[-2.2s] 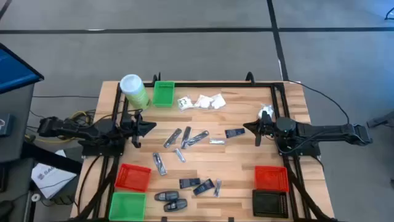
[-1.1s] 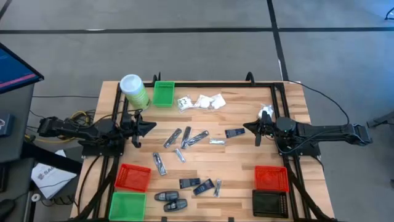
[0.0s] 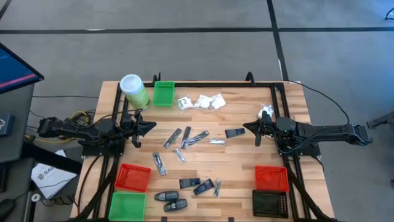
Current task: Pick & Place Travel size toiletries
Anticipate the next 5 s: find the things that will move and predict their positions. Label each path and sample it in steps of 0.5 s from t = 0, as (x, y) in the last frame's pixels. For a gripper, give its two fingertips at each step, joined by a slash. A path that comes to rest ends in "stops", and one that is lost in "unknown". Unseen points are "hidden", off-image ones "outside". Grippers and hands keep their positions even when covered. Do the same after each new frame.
robot's left gripper: (157, 124)/(157, 124) (151, 112)/(151, 112) (143, 102)/(143, 102) (143, 103)/(143, 103) (155, 95)/(155, 95) (153, 92)/(153, 92) (167, 103)/(167, 103) (185, 114)/(185, 114) (190, 119)/(190, 119) (190, 114)/(190, 114) (189, 109)/(189, 109)
robot's right gripper: (243, 124)/(243, 124) (243, 124)/(243, 124) (243, 121)/(243, 121) (263, 102)/(263, 102) (279, 95)/(279, 95) (264, 100)/(264, 100) (257, 101)/(257, 101) (255, 102)/(255, 102) (260, 107)/(260, 107) (263, 108)/(265, 107) (258, 105)/(267, 103)

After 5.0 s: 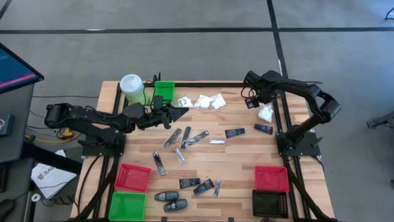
clear bag of white floss picks: (266, 113) (267, 114) (267, 114) (264, 114) (256, 115) (245, 112) (225, 98) (216, 94) (212, 89) stops
robot's left gripper: (189, 109)/(189, 109) (190, 110)/(190, 110) (190, 112)/(190, 112) (190, 112)/(190, 112) (189, 109)/(189, 110) (189, 106)/(189, 106) (197, 110)/(197, 110) (200, 115)/(200, 115) (200, 106)/(200, 106) (202, 100)/(196, 98) (209, 95)/(203, 93)
robot's right gripper: (258, 105)/(267, 103) (259, 107)/(265, 105) (261, 112)/(267, 110) (261, 112)/(261, 112) (257, 110)/(257, 110) (244, 111)/(244, 111) (225, 94)/(225, 94) (219, 91)/(219, 91) (217, 85)/(217, 85) (217, 81)/(217, 81) (217, 81)/(217, 81)

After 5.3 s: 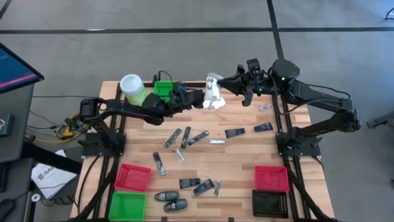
clear bag of white floss picks: (213, 88) (209, 86) (212, 82) (214, 85) (214, 86) (213, 87) (211, 88) (211, 91) (211, 95) (212, 101) (218, 119)
robot's left gripper: (210, 93)/(203, 92) (211, 95)/(205, 95) (211, 95)/(205, 95) (212, 100)/(206, 100) (213, 95)/(208, 95) (213, 92)/(207, 93) (213, 94)/(208, 95) (212, 95)/(209, 95) (211, 100)/(210, 100) (212, 109)/(212, 109) (216, 127)/(215, 127)
robot's right gripper: (217, 82)/(217, 82) (212, 83)/(212, 83) (216, 81)/(216, 81) (218, 78)/(218, 78) (217, 82)/(217, 82) (215, 83)/(215, 83) (215, 82)/(215, 82) (215, 83)/(215, 83) (214, 91)/(214, 89) (231, 88)/(228, 86) (232, 101)/(231, 101)

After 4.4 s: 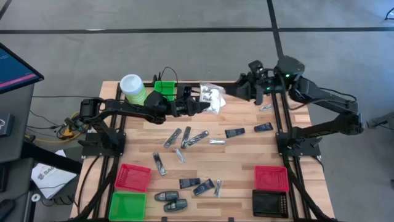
clear bag of white floss picks: (211, 97) (217, 116) (220, 133) (220, 135) (220, 137) (220, 137) (219, 133) (220, 133) (220, 132) stops
robot's left gripper: (211, 105)/(211, 105) (215, 124)/(215, 124) (216, 139)/(215, 139) (216, 142)/(216, 142) (216, 142)/(216, 142) (216, 142)/(216, 142) (217, 136)/(217, 136) (217, 136)/(217, 136) (217, 135)/(217, 136) (214, 121)/(212, 124) (209, 101)/(208, 104)
robot's right gripper: (226, 91)/(224, 88) (234, 97)/(233, 96) (228, 114)/(228, 114) (229, 125)/(230, 123) (224, 131)/(225, 128) (223, 132)/(224, 129) (223, 130)/(224, 128) (223, 129)/(223, 127) (224, 129)/(224, 129) (225, 130)/(225, 130) (223, 126)/(223, 126)

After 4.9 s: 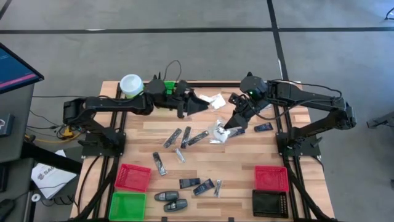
clear bag of white floss picks: (220, 131) (224, 123) (228, 115) (232, 107) (235, 125) (239, 144) (252, 158) (264, 165) (269, 169) (274, 173) (278, 176)
robot's left gripper: (210, 103)/(208, 107) (208, 98)/(207, 101) (208, 97)/(207, 100) (208, 106)/(208, 109) (205, 126)/(203, 130) (200, 148)/(197, 152) (200, 147)/(198, 153) (200, 144)/(199, 149) (197, 149)/(196, 155) (198, 155)/(197, 160) (198, 155)/(198, 161)
robot's right gripper: (224, 128)/(224, 128) (222, 111)/(222, 111) (230, 96)/(230, 96) (236, 108)/(236, 108) (244, 124)/(244, 124) (242, 145)/(242, 145) (252, 158)/(252, 158) (266, 165)/(266, 165) (271, 174)/(271, 174) (279, 179)/(279, 179) (283, 178)/(283, 178)

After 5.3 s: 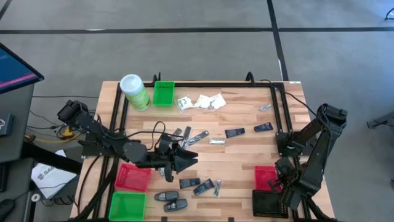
robot's left gripper: (198, 155)/(198, 161) (198, 155)/(198, 160) (198, 154)/(198, 159) (198, 154)/(198, 159) (198, 154)/(198, 159) (198, 154)/(198, 159) (201, 155)/(200, 161) (201, 162)/(201, 168) (199, 164)/(199, 170) (199, 161)/(199, 167) (199, 160)/(199, 166)
robot's right gripper: (285, 177)/(285, 177) (282, 179)/(282, 179) (283, 181)/(284, 180) (286, 177)/(292, 175) (275, 176)/(280, 174) (256, 173)/(261, 170) (231, 171)/(233, 166) (216, 163)/(217, 159) (215, 158)/(216, 155) (217, 158)/(218, 155) (223, 168)/(223, 164)

